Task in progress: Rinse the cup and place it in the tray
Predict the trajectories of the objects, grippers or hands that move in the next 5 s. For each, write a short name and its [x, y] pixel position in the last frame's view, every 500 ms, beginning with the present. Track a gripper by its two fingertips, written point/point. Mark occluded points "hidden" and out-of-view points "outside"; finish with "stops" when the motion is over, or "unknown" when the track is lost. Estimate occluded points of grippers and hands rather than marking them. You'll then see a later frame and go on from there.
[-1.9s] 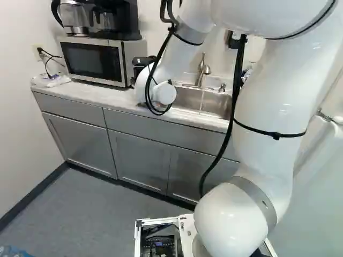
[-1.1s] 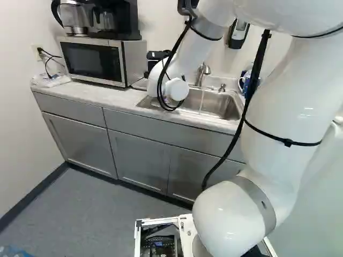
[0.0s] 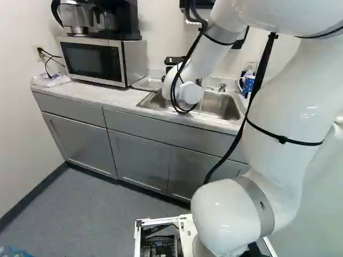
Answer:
robot gripper: [169, 80]/[182, 81] [175, 82]/[188, 83] [181, 85]/[194, 86] [185, 88]/[197, 90] [188, 89]/[201, 91] [192, 89]/[205, 91] stops

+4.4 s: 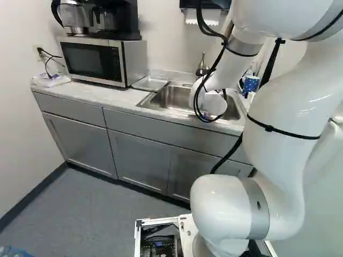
robot gripper: [194, 89]/[207, 91] [194, 89]/[207, 91] [194, 89]/[207, 91] [194, 89]/[207, 91] [194, 89]/[207, 91] [194, 89]/[207, 91] [194, 89]/[207, 91] [189, 89]/[202, 91] [184, 88]/[197, 89] [179, 84]/[192, 86] [178, 80]/[190, 82]

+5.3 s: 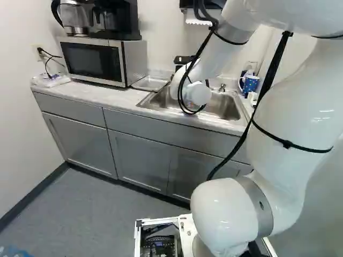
robot gripper: [177, 78]/[190, 80] [176, 76]/[188, 79] [175, 73]/[187, 78] [175, 71]/[186, 78] [176, 70]/[184, 79] [177, 69]/[183, 80] [179, 68]/[181, 81] [182, 68]/[179, 81] [183, 69]/[177, 80] stops

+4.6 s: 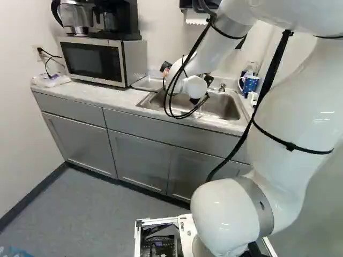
robot gripper: [185, 70]/[176, 79] [185, 70]/[176, 79] [185, 70]/[176, 79] [183, 69]/[177, 80] [182, 68]/[178, 80] [180, 68]/[180, 81] [178, 69]/[183, 80] [176, 70]/[184, 79] [175, 71]/[185, 78] [175, 72]/[186, 77] [173, 73]/[186, 75]

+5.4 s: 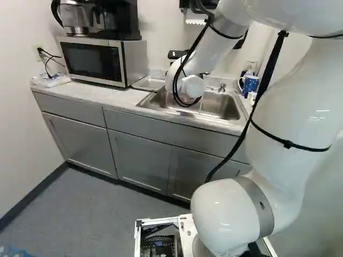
robot gripper: [172, 73]/[185, 74] [165, 71]/[177, 73] [158, 70]/[170, 72] [153, 70]/[164, 72] [150, 73]/[161, 75] [149, 74]/[161, 75] [148, 74]/[162, 75] [146, 73]/[165, 76] [146, 69]/[165, 71] [146, 65]/[165, 67] [148, 60]/[167, 62]

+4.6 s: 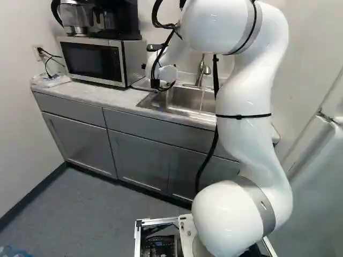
robot gripper: [146, 64]/[165, 66] [149, 59]/[168, 61] [152, 55]/[172, 57] [159, 50]/[178, 52] [164, 46]/[184, 48] [169, 43]/[189, 45] [175, 41]/[195, 43] [181, 39]/[201, 41] [183, 40]/[203, 42] [183, 42]/[202, 44] [183, 44]/[201, 46]

